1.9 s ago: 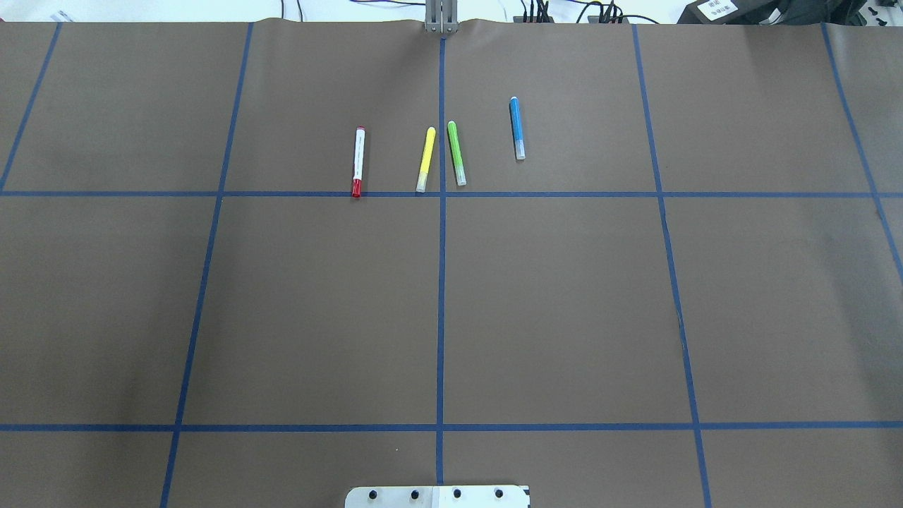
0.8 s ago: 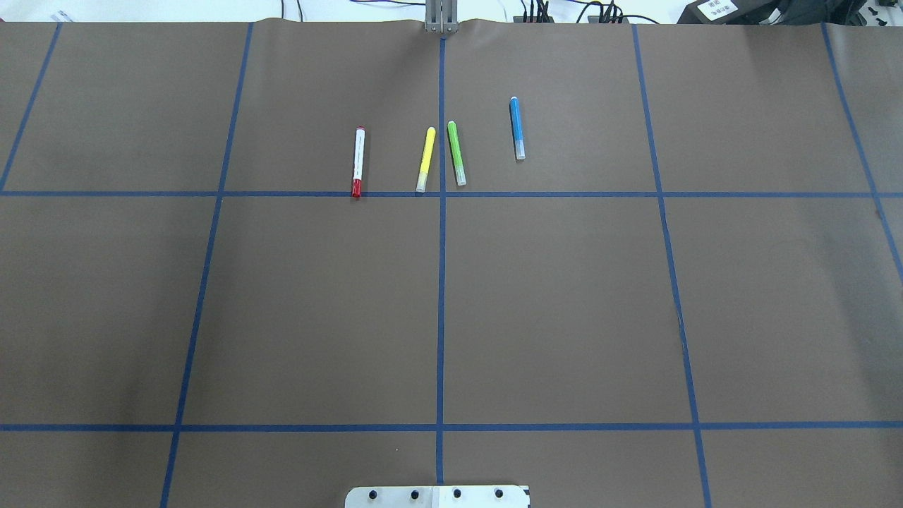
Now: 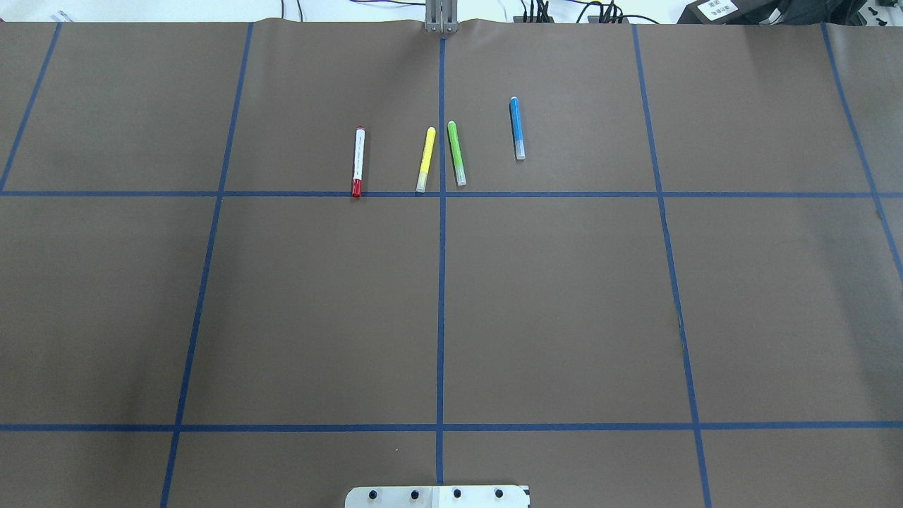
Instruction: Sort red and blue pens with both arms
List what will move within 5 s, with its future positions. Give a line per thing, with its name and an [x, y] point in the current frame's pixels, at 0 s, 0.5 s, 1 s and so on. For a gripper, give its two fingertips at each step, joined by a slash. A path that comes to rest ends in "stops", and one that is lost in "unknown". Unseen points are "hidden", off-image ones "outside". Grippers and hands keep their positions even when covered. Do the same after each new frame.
white marker with red cap: [358, 162] [358, 162] [358, 162] [358, 162] [358, 162] [358, 162] [358, 162] [358, 162] [358, 162] [357, 156] [345, 143]
robot's left gripper: outside outside outside outside/[44, 91] [156, 100]/[211, 110] [288, 123]/[338, 125] [331, 148]/[376, 151] [340, 169]/[380, 172] [346, 176]/[376, 178] [358, 180]/[371, 180] [353, 161]/[363, 162]
robot's right gripper: outside outside outside [900, 153]/outside [804, 118]/[857, 114] [712, 103]/[764, 99] [653, 108]/[705, 105] [644, 106]/[696, 104] stops

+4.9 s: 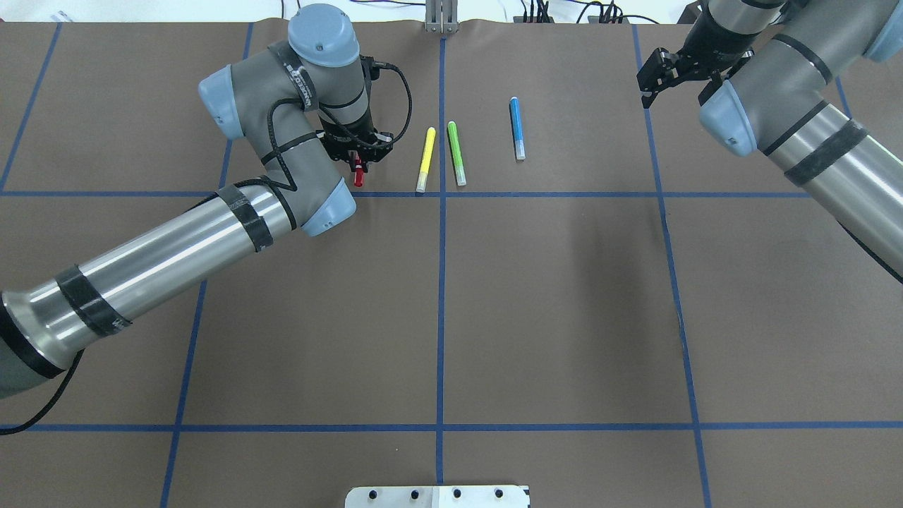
white marker with red cap: [356, 151] [317, 124] [256, 101] [174, 89] [147, 86] [140, 86] [122, 96] [75, 112] [22, 124] stops
robot's left gripper: [357, 168]/[366, 169] [331, 139]/[341, 139] [261, 112]/[271, 111] [171, 104]/[182, 103] [142, 101]/[153, 100] [142, 101]/[153, 100] [133, 109]/[144, 108] [70, 130]/[82, 130] [18, 139]/[31, 140] stops
robot's right gripper: [645, 105]/[696, 104] [636, 102]/[688, 101] [577, 104]/[626, 104] [528, 108]/[577, 108] [506, 125]/[551, 124] [505, 138]/[545, 136] [506, 141]/[541, 138] [508, 141]/[539, 139] [511, 141]/[537, 139] [510, 143]/[533, 141] [509, 144]/[528, 143]

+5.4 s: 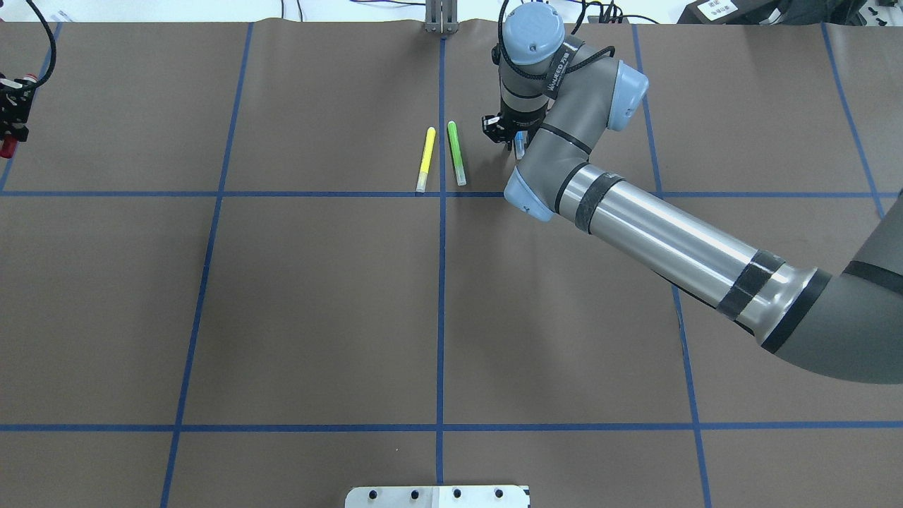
blue pen: [516, 128] [517, 127] hidden hidden hidden [702, 52] [804, 48] [848, 76] [861, 81] stops
robot's left gripper: [14, 139]/[28, 139] [15, 138]/[28, 139] outside outside outside outside outside outside outside outside outside
robot's right gripper: [510, 146]/[528, 144] [515, 146]/[524, 145] [515, 127]/[523, 125] [548, 110]/[557, 108] [606, 90]/[615, 87] [714, 68]/[723, 62] [820, 62]/[829, 55] [864, 91]/[874, 84] [880, 104]/[891, 98] stops

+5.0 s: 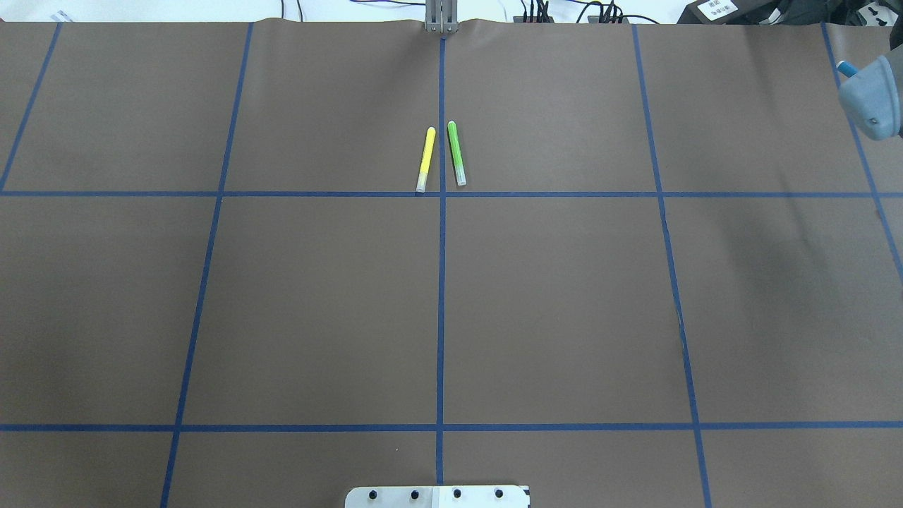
robot's right gripper: [883, 108]/[893, 102] [900, 114]/outside outside outside outside outside outside outside outside outside outside

